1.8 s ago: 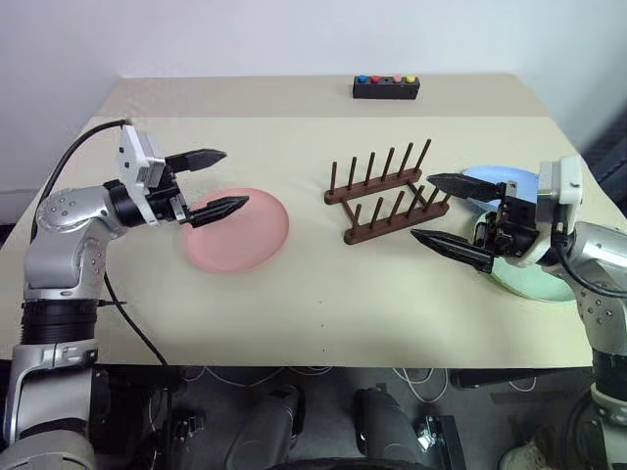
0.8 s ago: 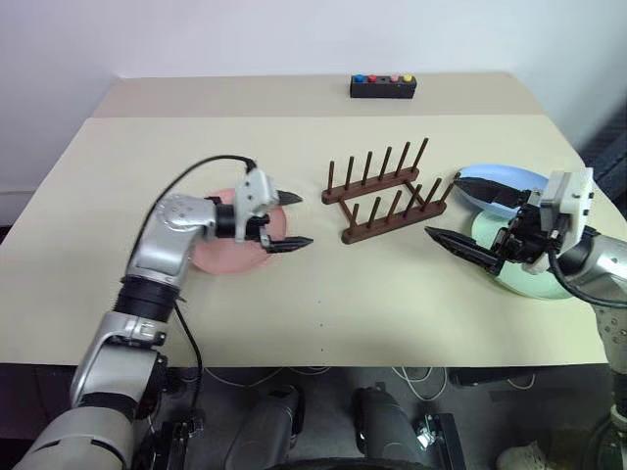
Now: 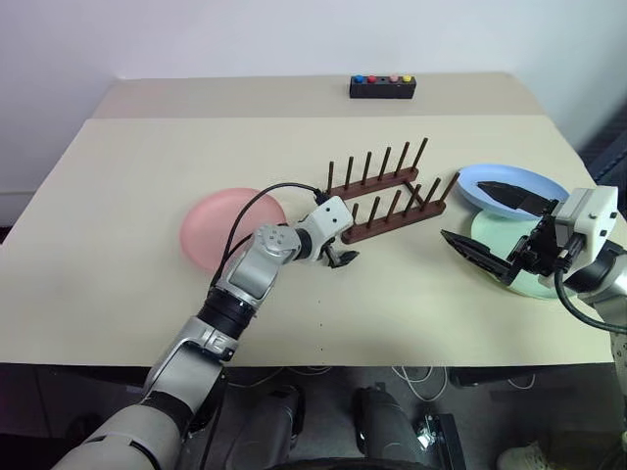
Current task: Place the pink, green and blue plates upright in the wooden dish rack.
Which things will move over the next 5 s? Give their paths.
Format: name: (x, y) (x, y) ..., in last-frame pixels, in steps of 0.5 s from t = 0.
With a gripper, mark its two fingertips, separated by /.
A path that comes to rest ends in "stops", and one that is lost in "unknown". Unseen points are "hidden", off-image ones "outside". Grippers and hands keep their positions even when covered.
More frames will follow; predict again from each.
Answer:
brown wooden dish rack: (388, 196) (388, 196) (389, 204) (391, 211) (392, 217) (392, 217) (393, 203) (391, 189) (379, 185) stops
green plate: (530, 253) (530, 253) (530, 253) (530, 253) (530, 253) (530, 253) (530, 253) (530, 253) (517, 245) stops
blue plate: (514, 192) (514, 192) (514, 192) (514, 192) (514, 192) (514, 192) (514, 192) (514, 192) (500, 186) stops
left gripper: (345, 219)/(360, 253) (348, 227)/(358, 246) (341, 219)/(350, 241) (334, 212)/(342, 236) (324, 221)/(329, 238) (356, 268)/(359, 273) (352, 238)/(355, 242) (349, 221)/(351, 225) (334, 214)/(335, 219) (255, 196)/(254, 202) (193, 196)/(191, 203)
right gripper: (476, 183)/(441, 231) (476, 181)/(439, 230) (473, 193)/(441, 234) (470, 204)/(442, 238) (454, 228)/(440, 245) (429, 259)/(427, 263) (428, 240)/(426, 244) (426, 222)/(424, 226) (425, 206)/(423, 213) (439, 171)/(416, 189) (444, 150)/(407, 178)

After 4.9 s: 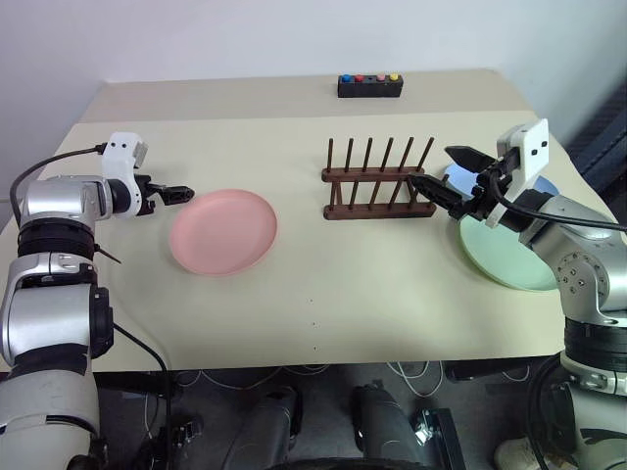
pink plate: (221, 232) (224, 232) (234, 204) (255, 132) (291, 93) (329, 80) (347, 87) (372, 77) (471, 23) (476, 66) (465, 108)
left gripper: (193, 191)/(191, 199) (193, 217)/(190, 222) (198, 206)/(195, 210) (210, 142)/(208, 146) (238, 118)/(239, 123) (268, 108)/(271, 113) (282, 104)/(285, 109) (291, 97)/(295, 101) (276, 128)/(300, 147) (278, 147)/(298, 183) (282, 149)/(297, 196)
right gripper: (445, 149)/(408, 177) (440, 155)/(404, 183) (431, 154)/(396, 187) (415, 141)/(381, 188) (376, 132)/(360, 185) (345, 128)/(345, 174) (344, 155)/(348, 167) (360, 150)/(364, 156) (440, 29)/(446, 31) (481, 44)/(486, 46) (488, 80)/(492, 83)

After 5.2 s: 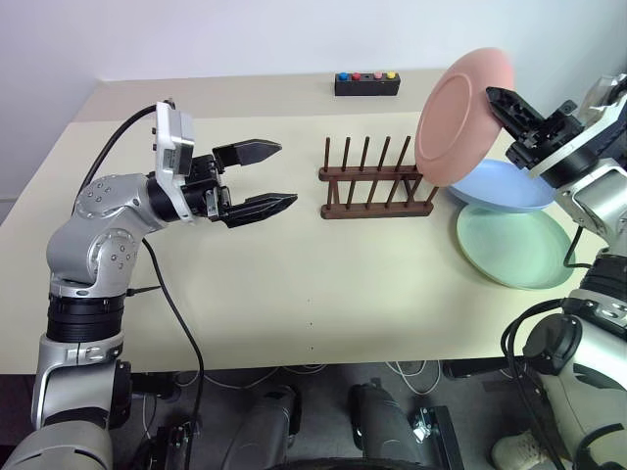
pink plate: (463, 117) (445, 147) (441, 147) (437, 148) (441, 149) (446, 149) stops
green plate: (518, 246) (518, 246) (518, 246) (518, 246) (532, 247) (500, 268) (485, 151) (451, 70) (430, 90) (418, 120) (410, 132)
left gripper: (282, 146)/(298, 196) (282, 147)/(298, 198) (293, 167)/(305, 219) (305, 188)/(312, 240) (306, 190)/(313, 241) (303, 187)/(311, 237) (298, 174)/(309, 223) (295, 154)/(311, 202) (290, 151)/(308, 199) stops
right gripper: (486, 89)/(490, 92) (459, 117)/(463, 119) (484, 187)/(470, 202) (508, 257)/(477, 284) (509, 271)/(499, 282) (495, 285)/(489, 294) (518, 160)/(513, 166) (503, 40)/(498, 44) (458, 65)/(454, 68) (438, 102)/(435, 105) (429, 116)/(425, 119)

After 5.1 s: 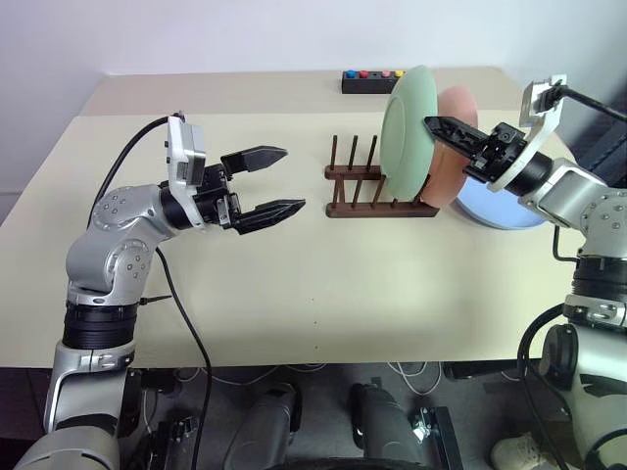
pink plate: (447, 149) (447, 149) (447, 149) (438, 146) (434, 145) stops
green plate: (409, 133) (407, 139) (404, 145) (394, 146) (391, 146) (388, 146) stops
blue plate: (506, 193) (506, 193) (506, 193) (498, 189) (495, 188) (516, 180) (526, 102) (460, 15) (381, 53) (359, 95) (346, 122)
left gripper: (288, 152)/(306, 201) (291, 155)/(310, 203) (295, 157)/(314, 206) (332, 187)/(351, 236) (361, 207)/(382, 254) (371, 212)/(393, 258) (341, 180)/(363, 223) (281, 150)/(302, 187) (243, 157)/(265, 193) stops
right gripper: (427, 117)/(423, 120) (456, 146)/(446, 164) (485, 175)/(470, 208) (488, 215)/(471, 249) (482, 209)/(464, 233) (486, 204)/(482, 210) (518, 110)/(514, 113) (493, 4)/(489, 5) (409, 21)/(404, 25) (374, 74)/(370, 77) (350, 104)/(346, 107)

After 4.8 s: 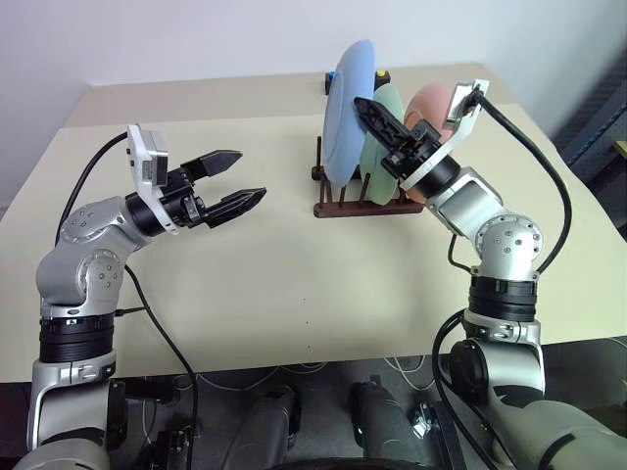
green plate: (382, 144) (388, 145) (397, 146) (406, 147) (409, 148) (407, 148) (399, 147) (403, 148) (405, 148) (404, 149) (389, 147)
blue plate: (349, 114) (341, 134) (336, 146) stops
left gripper: (243, 154)/(266, 190) (244, 157)/(267, 194) (244, 159)/(268, 195) (250, 160)/(273, 197) (273, 170)/(290, 213) (279, 173)/(296, 215) (278, 170)/(296, 212) (278, 168)/(297, 211) (277, 165)/(296, 210) stops
right gripper: (357, 97)/(353, 100) (341, 114)/(337, 117) (343, 122)/(332, 136) (382, 143)/(358, 176) (412, 211)/(406, 225) (419, 196)/(416, 200) (410, 157)/(407, 163) (421, 130)/(418, 136) (423, 176)/(421, 181) (421, 172)/(419, 176) (411, 139)/(409, 144)

